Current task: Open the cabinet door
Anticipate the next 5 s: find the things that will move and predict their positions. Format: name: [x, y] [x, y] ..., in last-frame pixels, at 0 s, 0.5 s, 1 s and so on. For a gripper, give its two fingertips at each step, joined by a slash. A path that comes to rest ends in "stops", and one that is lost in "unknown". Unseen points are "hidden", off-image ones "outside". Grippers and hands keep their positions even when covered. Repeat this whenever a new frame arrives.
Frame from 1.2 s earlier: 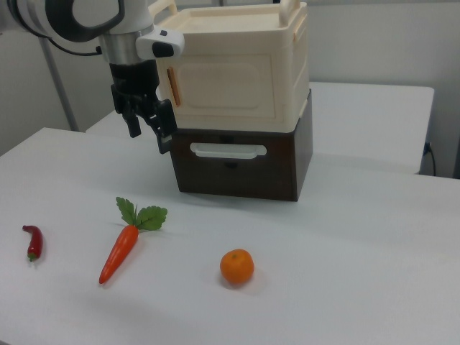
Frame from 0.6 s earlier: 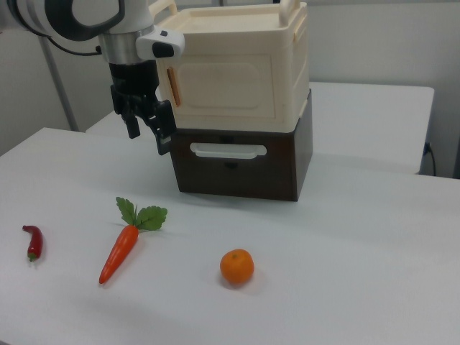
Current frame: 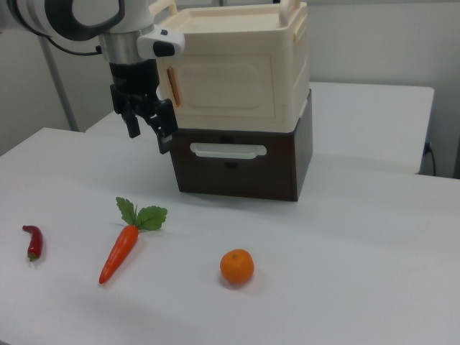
cream cabinet door with brown handle: [220, 86] [220, 86] [220, 86] [220, 86] [220, 86] [220, 86] [220, 86] [219, 90] [218, 93] [220, 97] [231, 104]
gripper: [165, 151]/[137, 137] [165, 151]/[136, 137] [163, 140]/[134, 126] [156, 113]/[126, 103] [172, 110]/[148, 103] [181, 95]/[164, 91] [178, 91]/[172, 90] [177, 90]/[172, 90] [170, 99]/[166, 99] [168, 121]/[162, 120] [169, 145]/[144, 137]

